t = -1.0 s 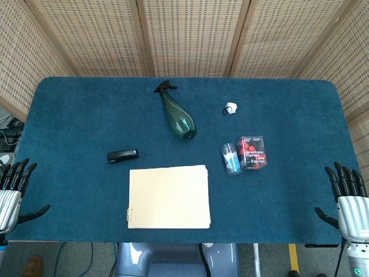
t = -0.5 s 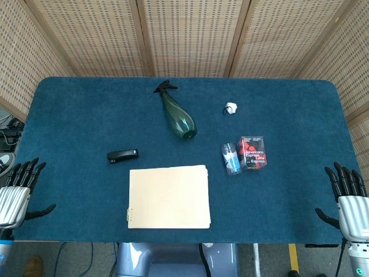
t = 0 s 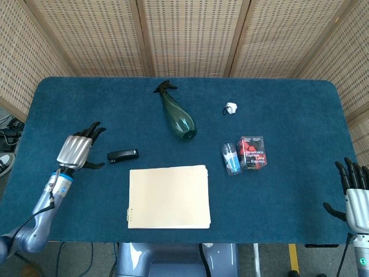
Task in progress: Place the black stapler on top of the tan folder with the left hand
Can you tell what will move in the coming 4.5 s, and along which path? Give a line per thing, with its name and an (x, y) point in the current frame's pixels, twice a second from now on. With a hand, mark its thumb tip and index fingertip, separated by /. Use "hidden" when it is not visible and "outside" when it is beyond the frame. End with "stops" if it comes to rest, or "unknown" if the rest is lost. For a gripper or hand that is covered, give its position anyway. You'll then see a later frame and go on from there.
black stapler: (123, 156) (123, 156) (123, 156) (123, 156) (124, 154) (134, 158) (156, 172) (176, 195) stops
left robot hand: (104, 164)/(105, 129) (136, 156)/(135, 141) (135, 160)/(135, 143) (135, 160)/(134, 144) (135, 159)/(134, 143) (144, 164)/(145, 149) (164, 179)/(170, 165) (184, 202)/(193, 191) (178, 210)/(206, 186) (137, 186)/(147, 149)

